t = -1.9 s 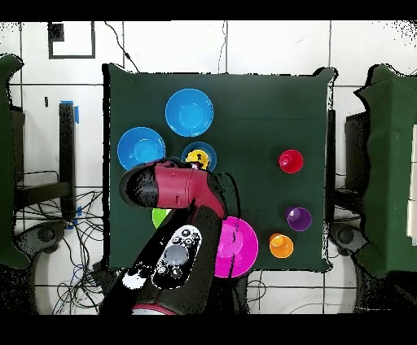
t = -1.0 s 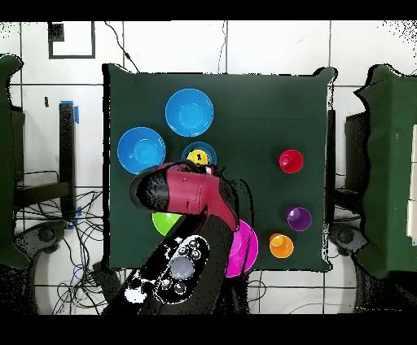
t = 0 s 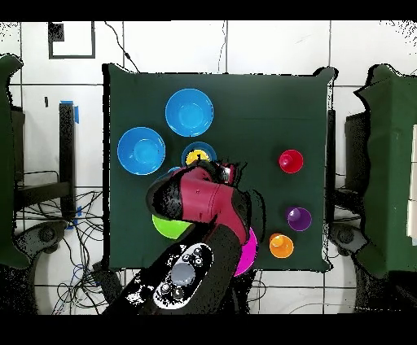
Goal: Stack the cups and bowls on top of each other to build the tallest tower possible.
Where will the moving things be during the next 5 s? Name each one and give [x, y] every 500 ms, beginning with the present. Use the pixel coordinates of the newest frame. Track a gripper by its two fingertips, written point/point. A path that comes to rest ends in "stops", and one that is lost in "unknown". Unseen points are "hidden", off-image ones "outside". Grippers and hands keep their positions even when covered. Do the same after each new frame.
gripper: [225, 160]/[238, 162] [233, 152]/[246, 154] [233, 169]/[246, 173] [216, 183]/[228, 188] [199, 179]/[211, 185] [188, 179]/[199, 184] [175, 178]/[186, 184] [165, 177]/[176, 183] [161, 174]/[172, 181] [168, 169]/[179, 175] [174, 172]/[184, 178]

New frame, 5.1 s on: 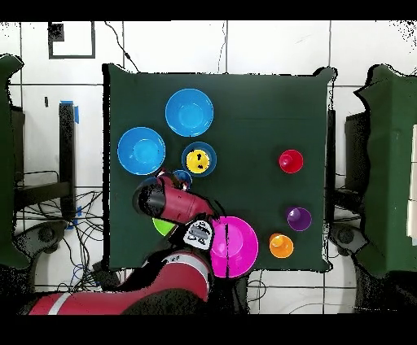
small blue cup: [180, 181] [179, 183] [175, 191] [173, 189] [173, 191] hidden hidden hidden hidden hidden [148, 202]
lime green bowl: [175, 215] [175, 217] [171, 227] stops
gripper: [174, 173]/[184, 179] [171, 176]/[181, 182] [168, 184]/[168, 184] [167, 184]/[167, 184] [165, 186]/[165, 186] [157, 192]/[157, 192] [150, 189]/[150, 189] [142, 188]/[142, 188] [140, 195]/[140, 195] [137, 194]/[146, 201] [138, 196]/[147, 203]

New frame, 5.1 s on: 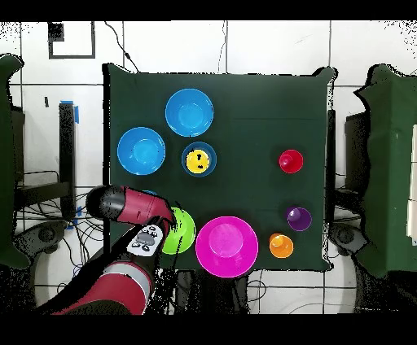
gripper: [138, 196]/[147, 204] [139, 194]/[148, 202] [136, 185]/[146, 193] [135, 182]/[145, 191] [138, 178]/[148, 186] [138, 177]/[147, 186] [138, 180]/[148, 189] [144, 186]/[154, 194] [150, 190]/[159, 198] [150, 194]/[154, 198] [151, 196]/[151, 196]

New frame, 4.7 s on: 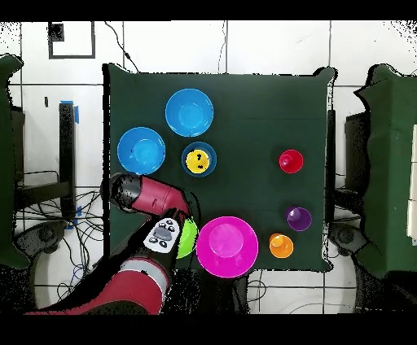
gripper: [151, 196]/[151, 196] [150, 199]/[150, 199] [145, 199]/[145, 199] [151, 179]/[151, 179] [163, 154]/[163, 154] [183, 134]/[183, 134] [191, 132]/[191, 132] [184, 132]/[184, 132] stops

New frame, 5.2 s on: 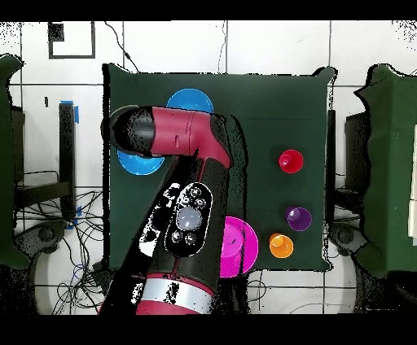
gripper: [182, 129]/[182, 129] [183, 129]/[183, 129] [184, 136]/[184, 136] [184, 139]/[184, 139] [185, 138]/[185, 138] [186, 139]/[186, 139] [187, 142]/[187, 142] [187, 144]/[187, 144] [186, 142]/[186, 142] [189, 143]/[189, 143] [192, 147]/[192, 147]

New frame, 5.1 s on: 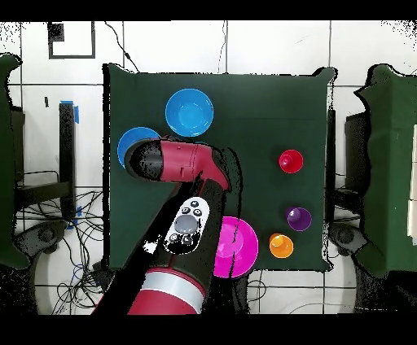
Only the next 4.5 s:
gripper: [192, 147]/[192, 147] [194, 153]/[194, 153] [195, 160]/[195, 160] [193, 160]/[193, 160] [191, 160]/[191, 160] [187, 157]/[187, 157] [185, 155]/[185, 155] stops

